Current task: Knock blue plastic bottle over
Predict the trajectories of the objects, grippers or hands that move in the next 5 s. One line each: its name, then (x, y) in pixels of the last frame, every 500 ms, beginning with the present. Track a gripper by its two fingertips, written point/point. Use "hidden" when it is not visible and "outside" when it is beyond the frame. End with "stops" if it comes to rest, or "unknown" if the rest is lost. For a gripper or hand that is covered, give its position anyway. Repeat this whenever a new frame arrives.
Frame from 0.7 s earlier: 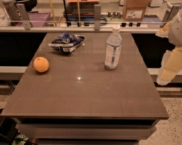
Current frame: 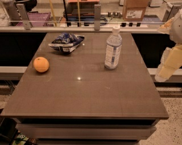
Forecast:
robot gripper: (159, 79)/(158, 30) (153, 72)/(159, 24) (148, 66)/(158, 22) (141, 65)/(154, 25) (131, 64)/(148, 28) (122, 63)/(142, 31) (119, 61)/(141, 32) (115, 63)/(137, 35) (112, 65)/(133, 39) (108, 67)/(129, 41) (104, 68)/(122, 42)

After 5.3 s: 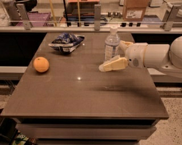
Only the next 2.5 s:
clear plastic water bottle: (111, 49) (109, 49) (100, 51) (84, 62) (84, 68) (84, 68)
robot gripper: (101, 68)/(118, 43) (100, 65)/(115, 44) (100, 59)/(109, 48) (102, 55)/(105, 51) (103, 54)/(103, 52) (102, 54)/(102, 51)

